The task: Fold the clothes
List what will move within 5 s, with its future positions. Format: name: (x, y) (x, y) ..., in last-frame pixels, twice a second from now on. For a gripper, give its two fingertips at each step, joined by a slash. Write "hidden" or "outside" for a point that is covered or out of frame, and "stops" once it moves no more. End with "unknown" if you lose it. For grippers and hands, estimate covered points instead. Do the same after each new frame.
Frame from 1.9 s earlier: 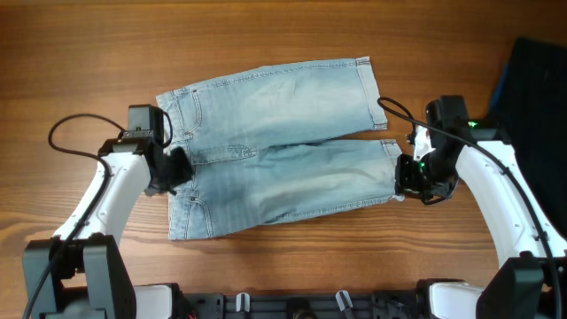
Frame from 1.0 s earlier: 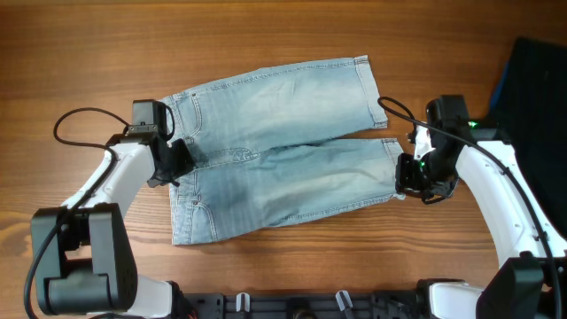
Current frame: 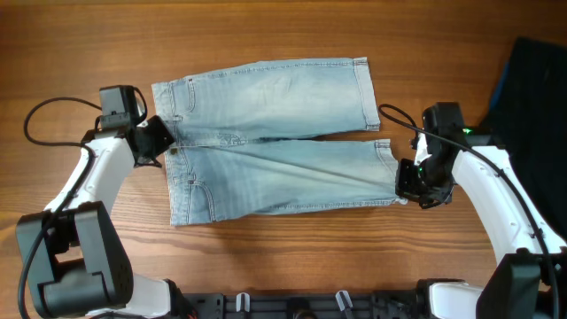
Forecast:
robot's left gripper: (161, 140)/(162, 140) (144, 174)/(166, 155) (172, 197)/(172, 196) (170, 179)/(170, 179) (173, 192)/(179, 187) (157, 172)/(157, 172) (133, 184)/(160, 154) (146, 209)/(167, 181) (166, 238)/(185, 204) (170, 222)/(176, 207) (170, 210)/(171, 208)
robot's right gripper: (403, 196)/(405, 196) (399, 191)/(416, 196) (399, 187)/(415, 192) (388, 193)/(388, 193) (379, 206)/(381, 208) (379, 206)/(381, 207) (376, 181)/(391, 189) (374, 165)/(405, 182) (374, 164)/(406, 182) (374, 164)/(407, 182) (379, 180)/(406, 197)

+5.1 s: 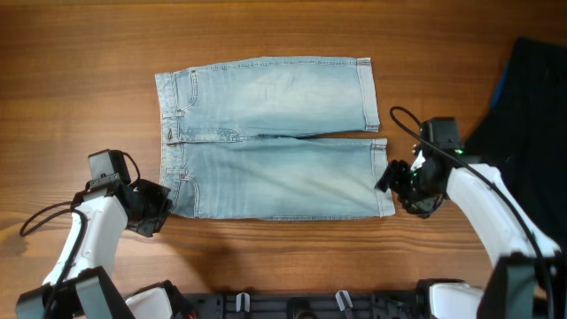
light blue denim shorts: (272, 139) (272, 140) (272, 141) (271, 140) (272, 138) (269, 133) (260, 129) (256, 125) (253, 125) stops
robot's left gripper: (169, 211)/(171, 207) (169, 212)/(171, 206) (169, 212)/(172, 206) (175, 211)/(175, 211) (154, 197)/(154, 197) (126, 164)/(126, 164) (129, 112)/(130, 111) (131, 114)/(131, 114) (107, 138)/(131, 109) (145, 162)/(152, 154) (173, 169)/(183, 159)
robot's right gripper: (377, 189)/(401, 205) (377, 204)/(386, 211) (380, 212)/(387, 216) (391, 185)/(392, 186) (409, 145)/(409, 145) (394, 90)/(395, 91) (378, 77)/(378, 77) (370, 80)/(370, 80) (366, 76)/(391, 93) (347, 101)/(356, 103) (344, 117)/(351, 119)

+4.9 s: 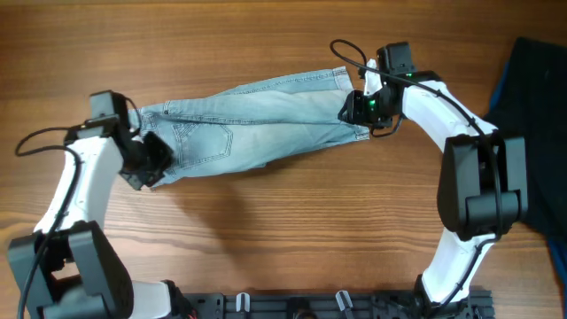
robot's left gripper: (164, 173)/(173, 163) (182, 164)/(195, 154) (181, 166)/(194, 157) (178, 168)/(195, 156) (177, 167)/(194, 156) (180, 165)/(192, 157) (179, 166)/(193, 156) (178, 163)/(193, 153) (178, 168)/(193, 158) (191, 138)/(191, 138) (186, 123)/(196, 119)
robot's right gripper: (340, 117)/(354, 120) (335, 91)/(336, 91) (356, 65)/(356, 66) (355, 97)/(356, 97) (305, 75)/(305, 75) (309, 72)/(309, 72) (310, 31)/(311, 32) (268, 109)/(268, 109) (272, 84)/(273, 84) (337, 118)/(337, 119) (368, 150)/(368, 150)

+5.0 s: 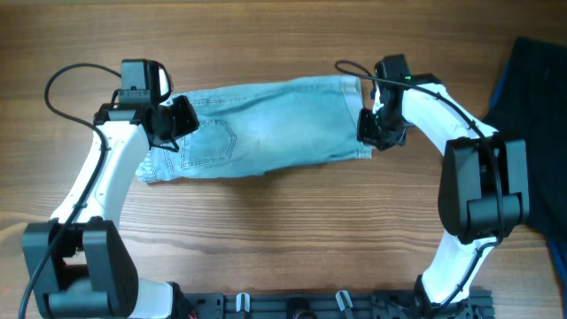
light blue denim shorts: (260, 128) (260, 132) (259, 131) (259, 132) (264, 136) stops
robot's left gripper: (186, 124)/(196, 119) (173, 104)/(186, 97) (146, 98)/(159, 89) (199, 175)/(205, 171) (195, 186)/(202, 182) (195, 186)/(201, 182) (233, 123)/(238, 122) (241, 123)/(242, 123) (181, 115)/(191, 104) (134, 154)/(155, 133) (158, 153)/(173, 139)
robot's right gripper: (367, 147)/(367, 147) (370, 153)/(370, 153) (371, 141)/(371, 141) (295, 118)/(295, 118) (299, 107)/(300, 107) (366, 104)/(366, 104) (335, 140)/(339, 140) (335, 175)/(335, 175) (339, 178)/(340, 178) (329, 149)/(331, 149) (323, 161)/(325, 161)

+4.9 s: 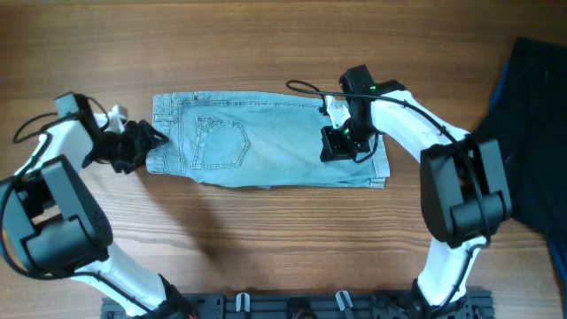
light blue denim shorts: (265, 139) (282, 137) (246, 139) (265, 146) (288, 153) (305, 156) stops
robot's left gripper: (152, 157)/(168, 141) (187, 141)/(188, 140) (134, 116)/(136, 115) (153, 99)/(156, 99) (265, 108)/(267, 108) (320, 145)/(340, 147) (238, 111)/(268, 104) (232, 138)/(263, 134) (239, 153)/(265, 149) (233, 145)/(249, 141) (243, 172)/(253, 168)
robot's right gripper: (322, 159)/(324, 159) (326, 163)/(326, 163) (331, 167)/(331, 167) (338, 160)/(338, 160) (389, 142)/(392, 143) (390, 142)/(393, 143) (375, 145)/(381, 147) (348, 145)/(350, 145) (372, 154)/(375, 155) (318, 157)/(318, 157) (328, 177)/(328, 177)

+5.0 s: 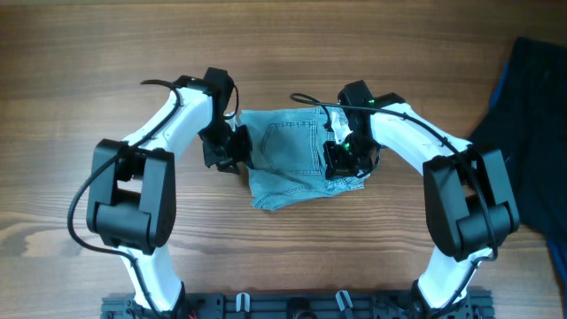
light blue denim shorts: (304, 155) (298, 166) (297, 153) (299, 128) (298, 128) (293, 126) (286, 117) (284, 114) (285, 115) (287, 116) (271, 119)
robot's left gripper: (243, 172)/(253, 168) (274, 222)/(281, 221) (242, 190)/(262, 183) (240, 108)/(240, 108) (238, 131)/(238, 131) (225, 157)/(225, 157) (233, 109)/(237, 108) (233, 125)/(235, 125) (233, 127)/(235, 127) (236, 130)/(239, 130) (198, 129)/(207, 126)
robot's right gripper: (328, 177)/(328, 177) (328, 177)/(328, 177) (325, 142)/(328, 142) (333, 147)/(336, 147) (339, 164)/(343, 164) (348, 152)/(348, 152) (333, 131)/(335, 131) (285, 173)/(304, 170) (275, 173)/(287, 173) (303, 181)/(303, 181) (315, 187)/(325, 186)

